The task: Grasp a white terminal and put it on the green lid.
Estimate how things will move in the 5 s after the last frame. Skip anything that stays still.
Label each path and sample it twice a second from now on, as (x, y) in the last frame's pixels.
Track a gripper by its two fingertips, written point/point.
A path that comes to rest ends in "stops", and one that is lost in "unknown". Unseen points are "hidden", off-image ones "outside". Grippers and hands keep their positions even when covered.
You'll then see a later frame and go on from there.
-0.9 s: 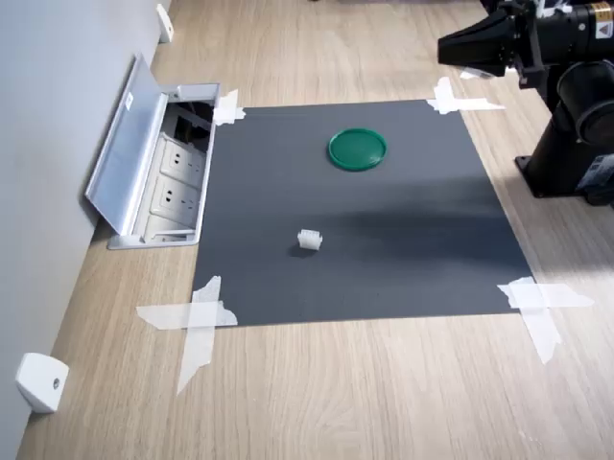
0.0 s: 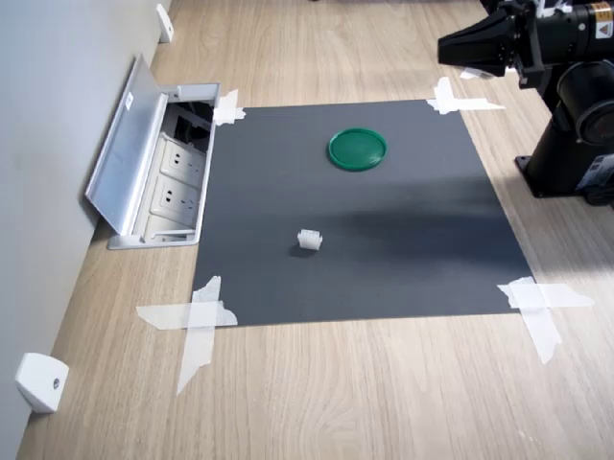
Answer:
white terminal block: (310, 240) (310, 240) (310, 240) (310, 240) (310, 240) (310, 240) (310, 240) (310, 240) (310, 240) (313, 233) (327, 200)
gripper: (441, 55)/(441, 55) (441, 55)/(441, 55) (441, 55)/(441, 55) (430, 49)/(430, 49) (364, 62)/(364, 62) (319, 127)/(318, 126) (342, 195)/(322, 164) (338, 240)/(318, 202) (323, 256)/(307, 218) (315, 260)/(303, 226) (313, 245)/(311, 238)

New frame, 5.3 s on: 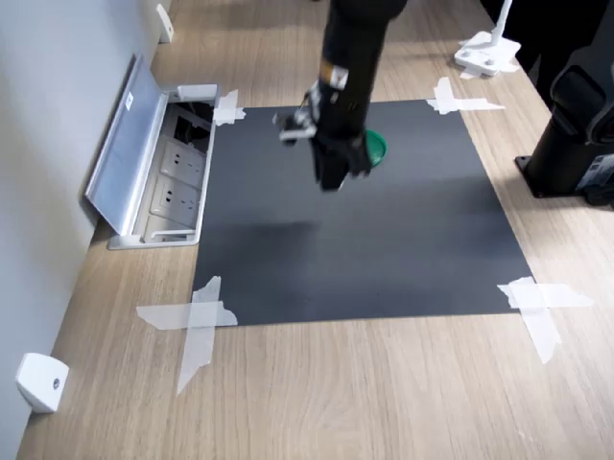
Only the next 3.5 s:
white terminal block: (335, 180) (347, 164) (360, 148) (368, 138) stops
gripper: (328, 186)/(326, 181) (370, 131)/(368, 126) (359, 141)/(356, 135) (361, 148)/(350, 125) (318, 60)/(318, 60) (384, 14)/(384, 14) (437, 69)/(437, 68) (437, 69)/(437, 69)

